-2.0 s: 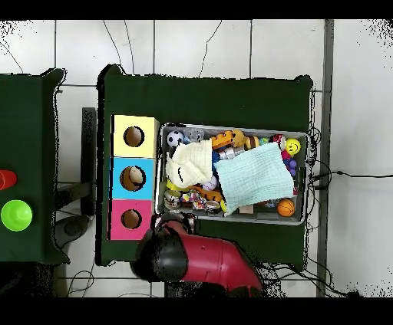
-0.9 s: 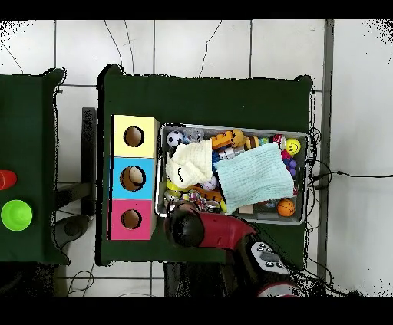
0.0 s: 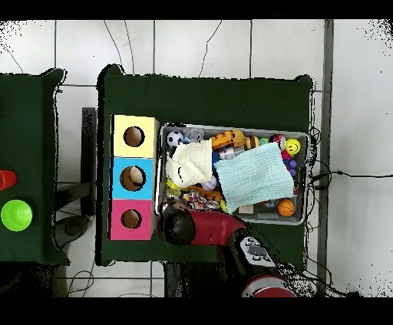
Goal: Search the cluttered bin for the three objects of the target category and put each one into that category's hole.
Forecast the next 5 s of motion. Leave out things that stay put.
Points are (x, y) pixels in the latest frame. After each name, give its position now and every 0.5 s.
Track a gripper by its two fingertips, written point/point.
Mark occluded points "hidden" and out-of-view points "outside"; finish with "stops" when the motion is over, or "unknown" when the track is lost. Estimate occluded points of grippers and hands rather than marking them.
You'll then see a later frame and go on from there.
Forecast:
gripper: (173, 204)/(184, 202) (170, 205)/(182, 203) (172, 223)/(186, 222) (166, 249)/(180, 248) (153, 246)/(166, 243) (154, 211)/(167, 209) (162, 183)/(175, 182) (165, 165)/(177, 164) (162, 160)/(174, 159) (163, 156)/(174, 155) (163, 156)/(175, 156)

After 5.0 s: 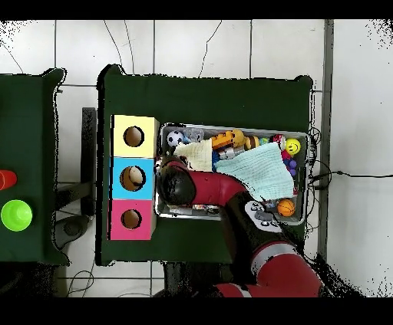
cream cloth: (190, 164) (190, 164) (190, 164) (190, 164) (190, 164) (189, 167) (189, 169) (189, 170) (187, 172) stops
gripper: (163, 156)/(175, 156) (182, 156)/(194, 155) (201, 152)/(213, 152) (201, 151)/(212, 150) (195, 162)/(207, 161) (188, 177)/(200, 175) (186, 180)/(198, 178) (182, 177)/(193, 176) (182, 165)/(193, 163) (184, 147)/(196, 144) (184, 142)/(196, 140)

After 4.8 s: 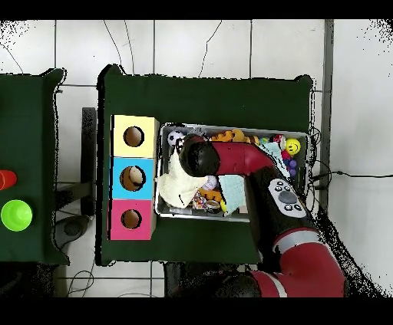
gray and blue plush toy: (195, 136) (196, 135) (196, 134) (197, 134) (199, 133) (200, 131) (201, 132) hidden (203, 132) stops
gripper: (185, 140)/(197, 138) (185, 141)/(196, 140) (186, 141)/(197, 140) (187, 141)/(198, 139) (188, 140)/(199, 139) (189, 134)/(201, 134) (192, 127)/(204, 127) (195, 124)/(208, 124) (197, 127)/(209, 128) (199, 128)/(206, 128) (203, 128)/(203, 128)

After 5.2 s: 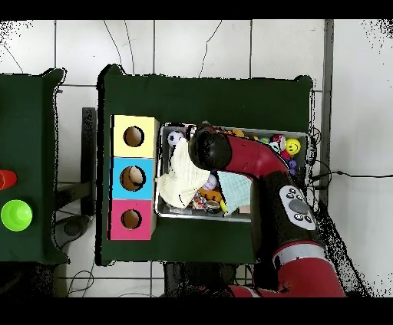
gripper: (203, 128)/(203, 128) (205, 129)/(205, 129) (205, 131)/(205, 131) (200, 140)/(200, 140) (197, 143)/(197, 143) (193, 148)/(205, 149) (193, 150)/(205, 150) (193, 148)/(205, 150) (192, 143)/(204, 147) (194, 134)/(205, 139) (197, 136)/(206, 143)

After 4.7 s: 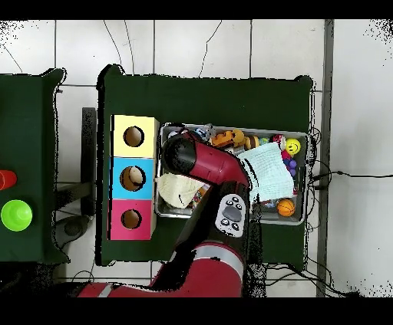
gray and blue plush toy: (203, 134) (204, 136) (206, 136) (207, 135) (209, 135) (209, 135) (209, 134) (207, 133) (202, 132) (190, 133) (174, 136)
gripper: (195, 134)/(206, 140) (199, 136)/(208, 143) (200, 134)/(209, 142) (203, 132)/(212, 140) (209, 135)/(213, 138) (209, 135)/(213, 138) (208, 135)/(213, 138) (207, 134)/(212, 137) (202, 135)/(207, 139) (192, 135)/(197, 138) (174, 140)/(179, 144)

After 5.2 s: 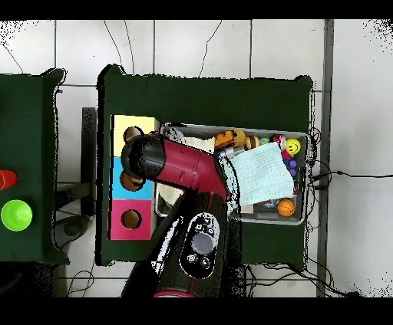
gray and blue plush toy: (168, 137) (152, 143) (130, 152) (126, 156) (130, 156) hidden hidden hidden (132, 177) stops
gripper: (168, 143)/(174, 146) (154, 147)/(160, 150) (131, 157)/(137, 160) (127, 159)/(133, 162) (135, 162)/(141, 166) (148, 169)/(154, 172) (147, 169)/(152, 173) (134, 179)/(140, 182) (127, 182)/(133, 184) (128, 180)/(135, 183) (129, 185)/(141, 191)

